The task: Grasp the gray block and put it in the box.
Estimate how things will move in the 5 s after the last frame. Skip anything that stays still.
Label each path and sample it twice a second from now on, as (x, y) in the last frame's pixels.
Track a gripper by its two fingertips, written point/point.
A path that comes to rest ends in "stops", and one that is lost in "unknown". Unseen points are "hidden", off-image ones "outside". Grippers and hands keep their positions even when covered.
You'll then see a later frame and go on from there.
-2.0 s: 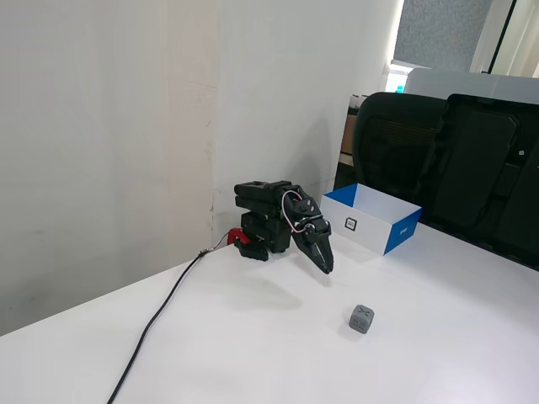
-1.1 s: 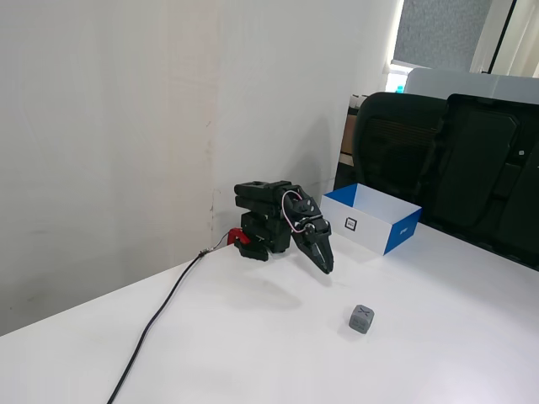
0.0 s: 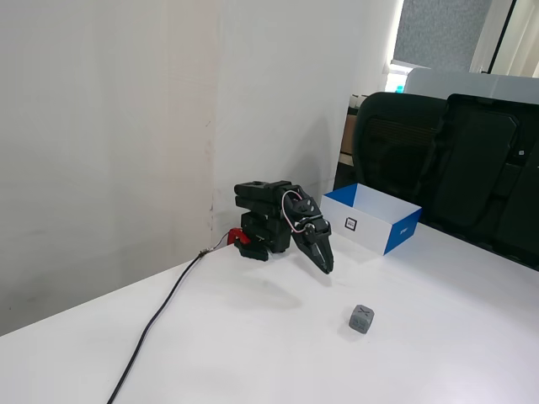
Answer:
black robot gripper: (328, 274)/(331, 271) (328, 274)/(331, 271) (328, 273)/(333, 270) (329, 273)/(334, 269) (326, 266)/(332, 263) (331, 270)/(337, 271) (340, 284)/(356, 290) (346, 293)/(368, 302) (350, 298)/(374, 309) (351, 303)/(376, 317) (350, 310)/(376, 325)

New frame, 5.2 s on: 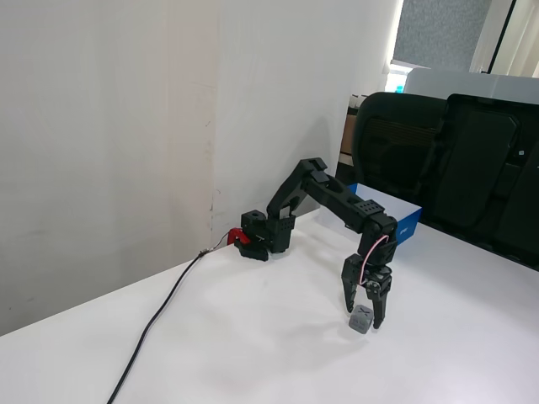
gray block: (360, 319) (375, 305) (389, 290) (405, 269) (413, 224) (394, 196) (379, 201) (384, 223) (386, 228) (386, 228) hidden
black robot gripper: (349, 312)/(376, 328) (364, 300)/(389, 312) (379, 287)/(402, 296) (395, 268)/(416, 273) (405, 225)/(424, 224) (388, 200)/(401, 194) (374, 204)/(385, 197) (371, 202)/(390, 192) (389, 212)/(413, 206) (407, 230)/(431, 229) (400, 250)/(415, 251)

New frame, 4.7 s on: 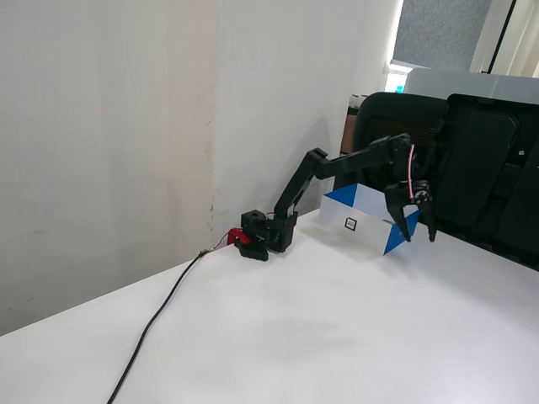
black robot gripper: (409, 241)/(432, 242) (394, 257)/(403, 257) (386, 257)/(392, 257) (366, 238)/(371, 236) (343, 252)/(348, 251) (325, 270)/(329, 269) (317, 277)/(321, 275) stops

